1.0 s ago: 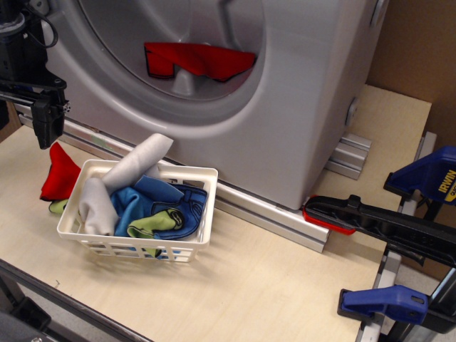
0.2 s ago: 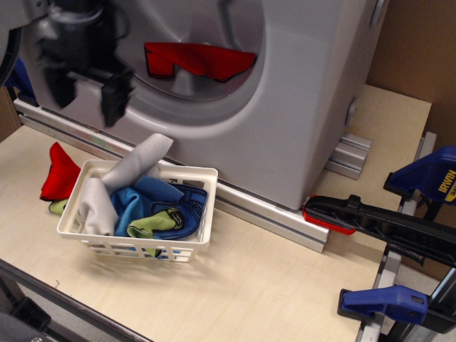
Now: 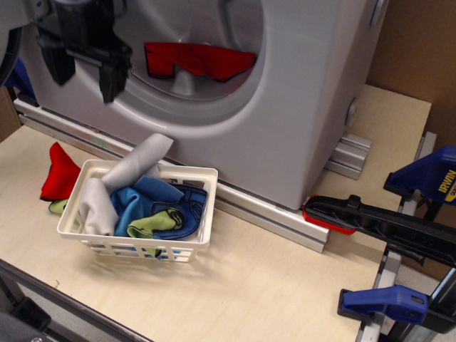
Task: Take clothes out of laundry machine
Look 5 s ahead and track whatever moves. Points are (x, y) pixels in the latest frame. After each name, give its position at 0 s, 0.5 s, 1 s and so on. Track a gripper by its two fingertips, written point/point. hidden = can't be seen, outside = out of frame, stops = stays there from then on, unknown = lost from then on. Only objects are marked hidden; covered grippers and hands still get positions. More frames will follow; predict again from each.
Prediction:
red cloth with black trim: (198, 61) (198, 61) (198, 61) (203, 61) (209, 66) (192, 74) (164, 87) (150, 173) (162, 224) (161, 221) (160, 217)
black robot gripper: (61, 84)/(108, 102) (109, 55)/(152, 73) (131, 58)/(172, 73) (163, 55)/(198, 66) (181, 61)/(209, 72) (161, 66)/(189, 76) (128, 73)/(156, 83) (118, 155)/(147, 165) (130, 213)/(169, 227) (114, 174)/(160, 187) (97, 135)/(151, 146)

